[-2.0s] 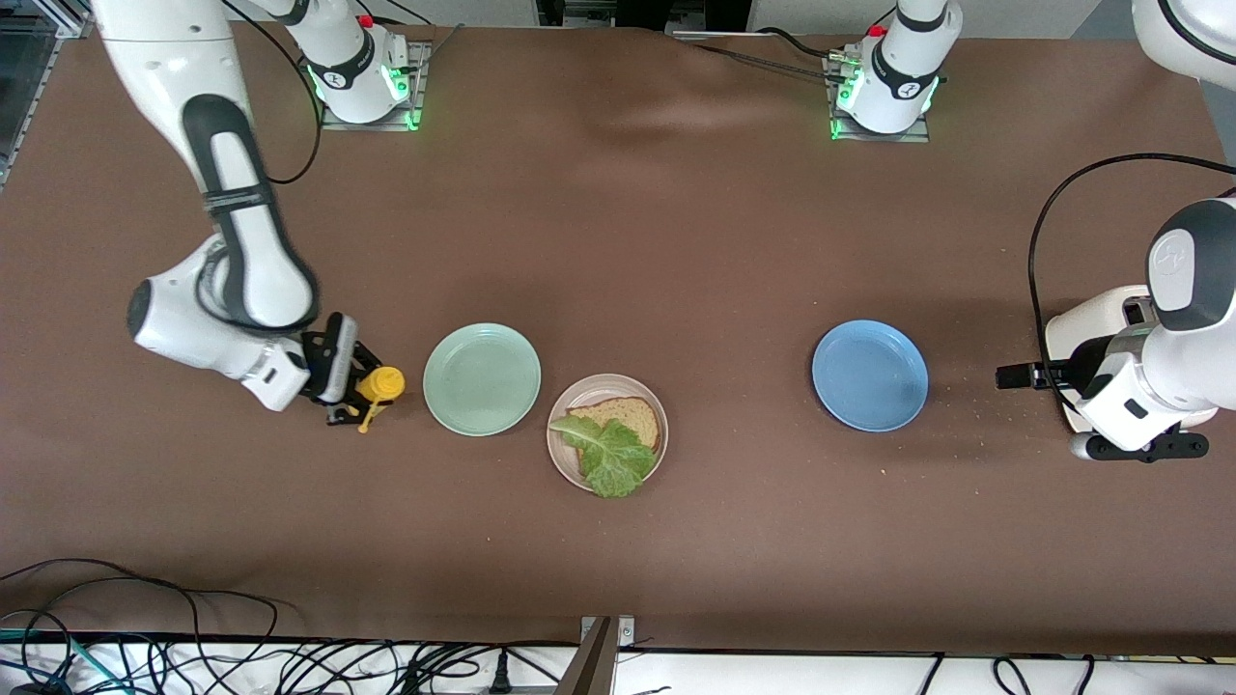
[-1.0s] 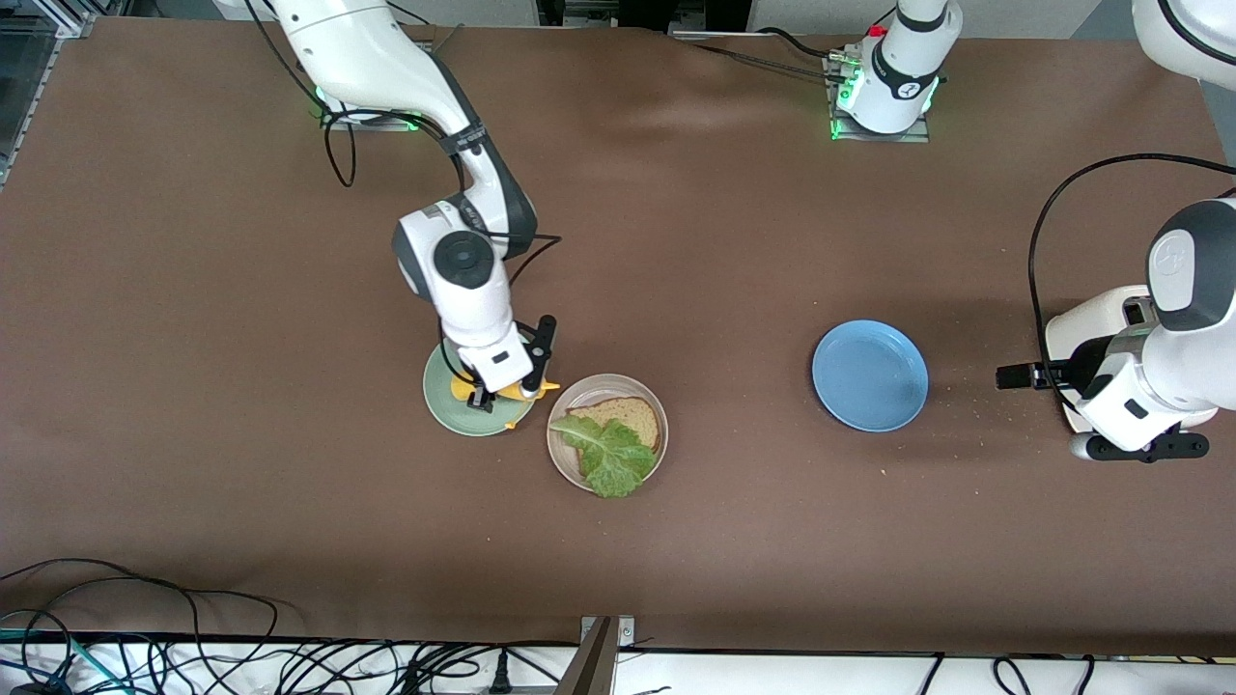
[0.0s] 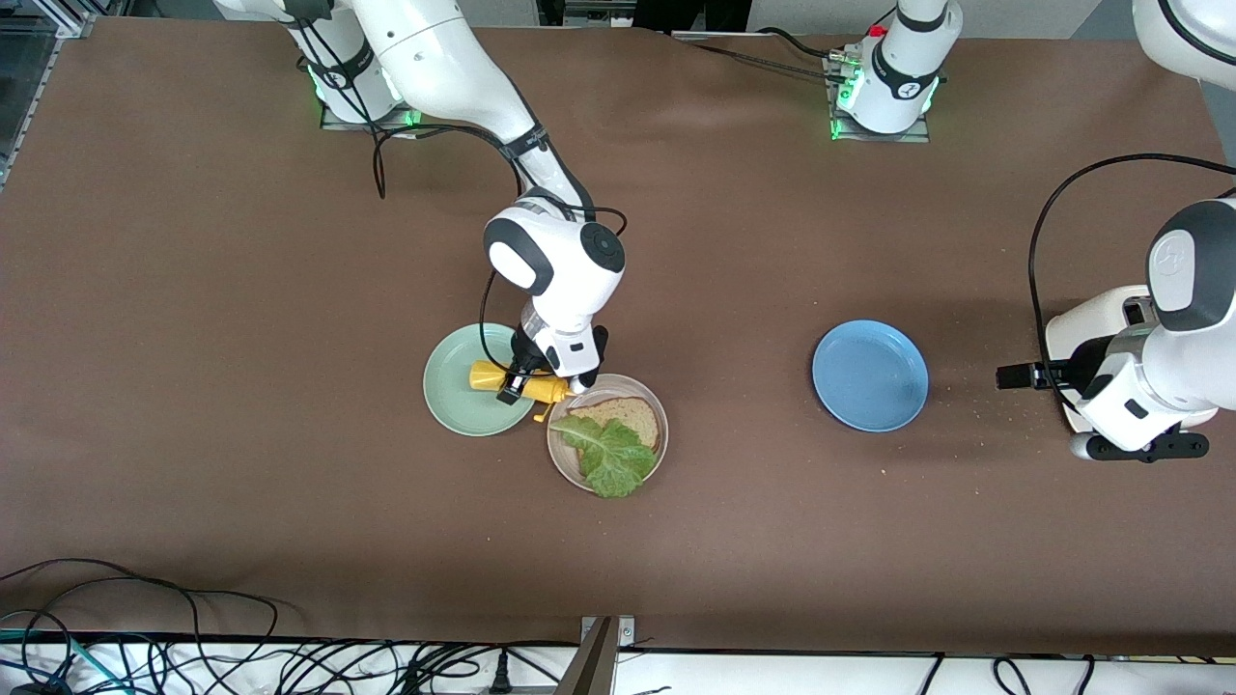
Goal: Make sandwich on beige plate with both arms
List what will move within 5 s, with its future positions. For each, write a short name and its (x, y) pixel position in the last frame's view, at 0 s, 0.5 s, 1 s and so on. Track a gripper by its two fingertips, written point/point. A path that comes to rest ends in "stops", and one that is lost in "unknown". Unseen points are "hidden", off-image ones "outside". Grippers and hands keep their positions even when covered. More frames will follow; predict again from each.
yellow mustard bottle: (519, 382) (482, 396) (372, 407) (282, 388) (265, 349) (277, 336) stops
slice of bread: hidden hidden (1178, 332) (1178, 332) (1178, 332) (1178, 332) (1178, 332) (1182, 334) (1165, 343) (1025, 364) (848, 374)
robot's left gripper: (1000, 379)/(1065, 377) (1009, 379)/(1075, 377) (1071, 377)/(1141, 370) (1154, 347)/(1225, 348) (1168, 325)/outside (1165, 325)/(1230, 328) (1179, 329)/(1199, 330) (1192, 324)/(1200, 325) (1190, 329)/(1197, 330) (1058, 350)/(1063, 352) (866, 368)/(869, 369)
robot's right gripper: (502, 396)/(505, 389) (467, 409)/(471, 400) (356, 420)/(362, 409) (290, 392)/(293, 381) (287, 352)/(288, 342) (308, 341)/(308, 332) (314, 344)/(315, 335) (317, 345)/(317, 335) (318, 345)/(318, 336) (314, 361)/(315, 323) (271, 370)/(271, 318)

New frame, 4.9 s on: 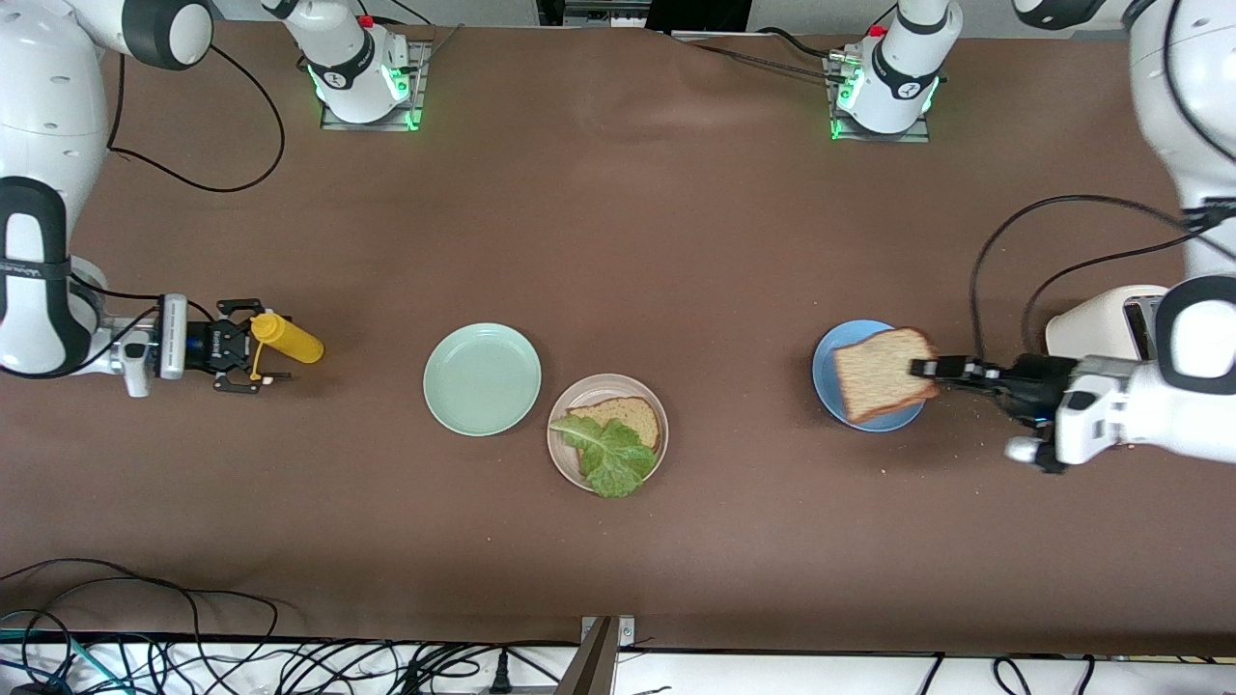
slice of bread: (884, 373) (756, 377) (660, 406) (605, 429) (605, 439) stops
robot's left gripper: (912, 366)/(915, 367) (786, 372)/(786, 372) (666, 399)/(667, 399) (624, 425)/(626, 425) (623, 428)/(625, 428) (626, 433)/(641, 437) (648, 444)/(666, 447) (701, 462)/(727, 454) (806, 442)/(844, 437) (880, 409)/(930, 408) (926, 373)/(983, 373)
robot's right gripper: (290, 372)/(291, 321) (210, 359)/(209, 305) (134, 352)/(138, 297) (102, 311)/(118, 275) (39, 240)/(91, 230) (14, 215)/(91, 212) (47, 214)/(120, 211) (12, 198)/(84, 201) stops

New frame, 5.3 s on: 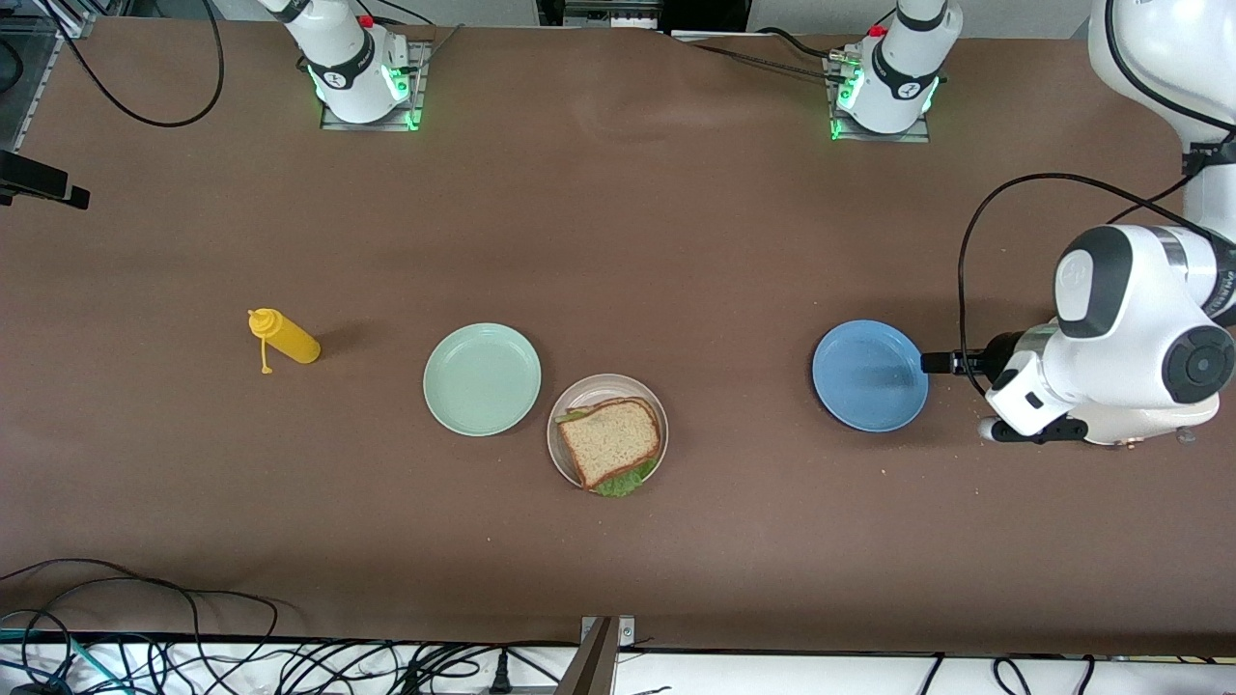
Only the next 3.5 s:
robot's left gripper: (924, 362)/(979, 362) (920, 339)/(975, 339) (950, 313)/(1009, 315) (961, 306)/(1020, 307) (968, 300)/(1030, 304) (1009, 295)/(1074, 318) (1050, 315)/(1126, 324) (1053, 300)/(1131, 310)
robot's right gripper: (12, 197)/(84, 201) (6, 195)/(77, 201) (6, 196)/(77, 201) (5, 195)/(76, 201) outside/(43, 194) outside/(47, 195) outside/(53, 202) outside/(48, 209)

